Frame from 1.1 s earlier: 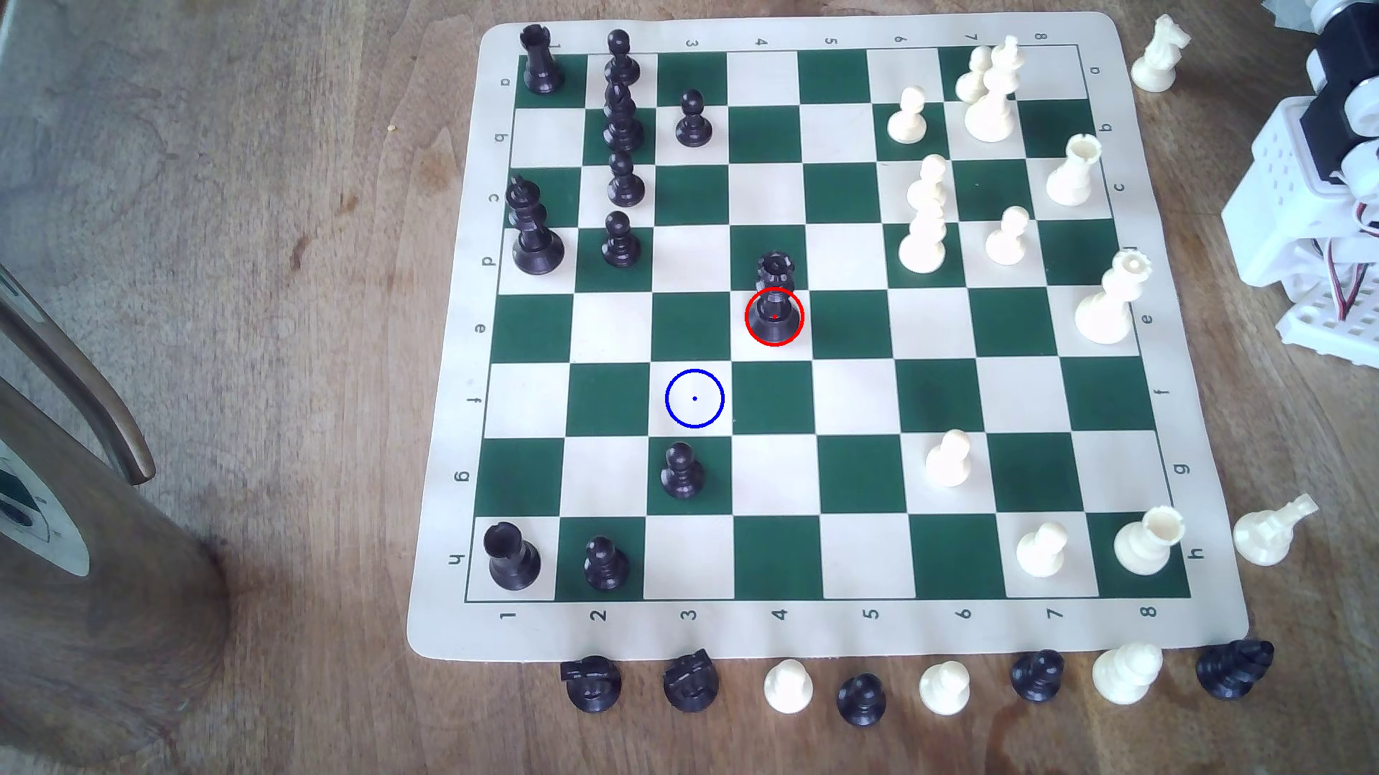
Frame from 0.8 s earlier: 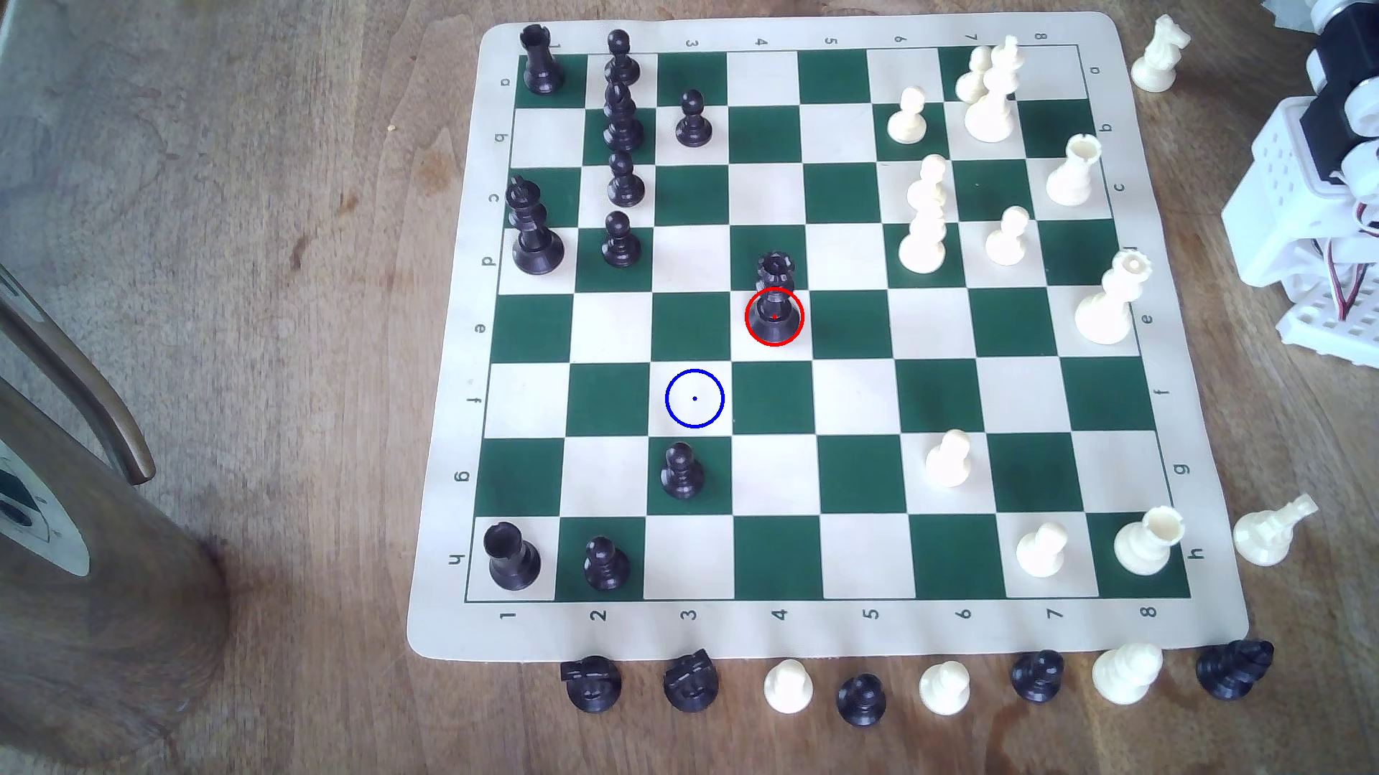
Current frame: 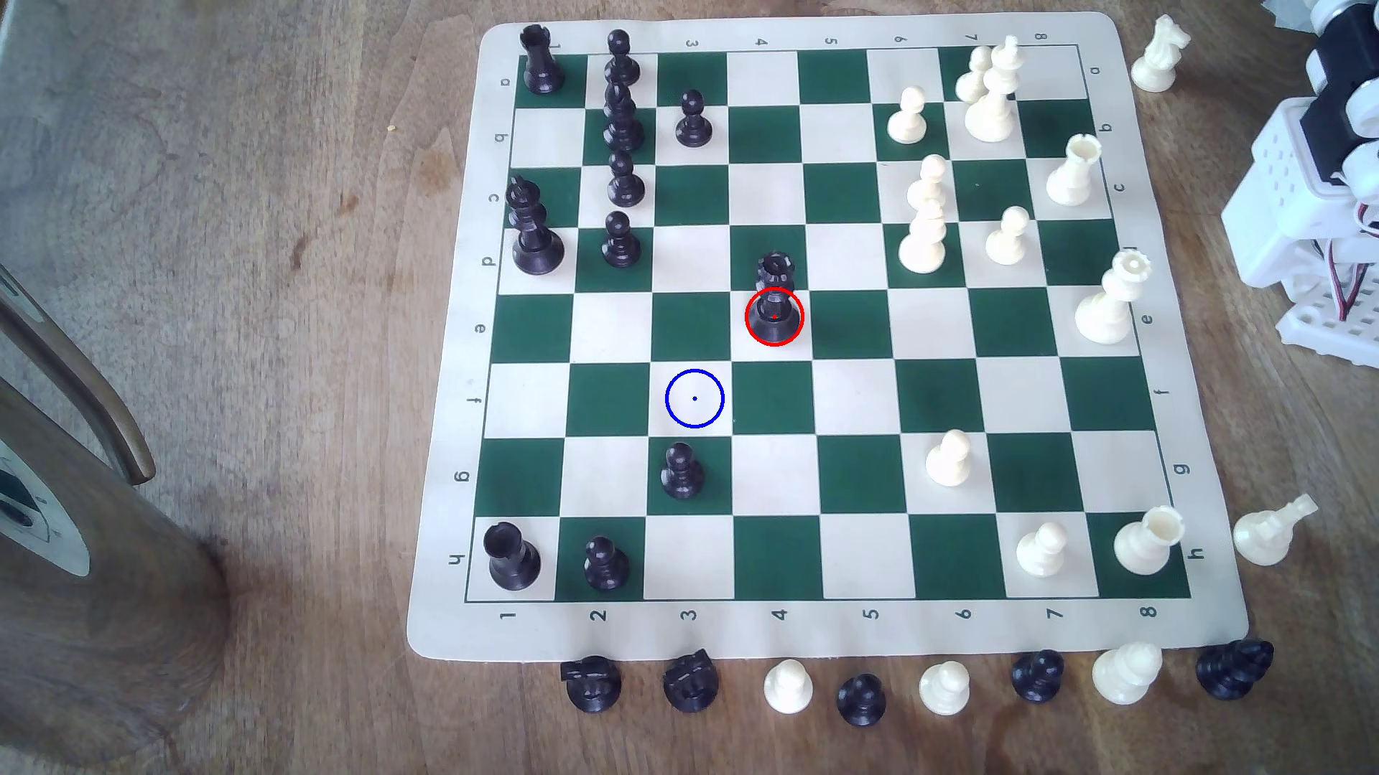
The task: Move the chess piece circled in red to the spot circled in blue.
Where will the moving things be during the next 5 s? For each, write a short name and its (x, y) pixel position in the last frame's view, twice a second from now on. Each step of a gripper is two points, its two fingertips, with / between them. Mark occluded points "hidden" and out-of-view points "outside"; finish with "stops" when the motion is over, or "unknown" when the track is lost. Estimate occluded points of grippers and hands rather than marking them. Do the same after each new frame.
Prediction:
black chess queen: (773, 301) (773, 301) (773, 301) (773, 301) (773, 301) (773, 301) (773, 301) (773, 297) (770, 274) (711, 347) (693, 371)
gripper: outside (946, 22)/(946, 22) (856, 218)/(856, 217) (764, 220)/(766, 192) (762, 255)/(766, 224) (754, 275)/(759, 243) (764, 298)/(767, 270) (761, 296)/(763, 279) (768, 273)/(770, 257) (713, 319)/(711, 301) (685, 382)/(683, 364)

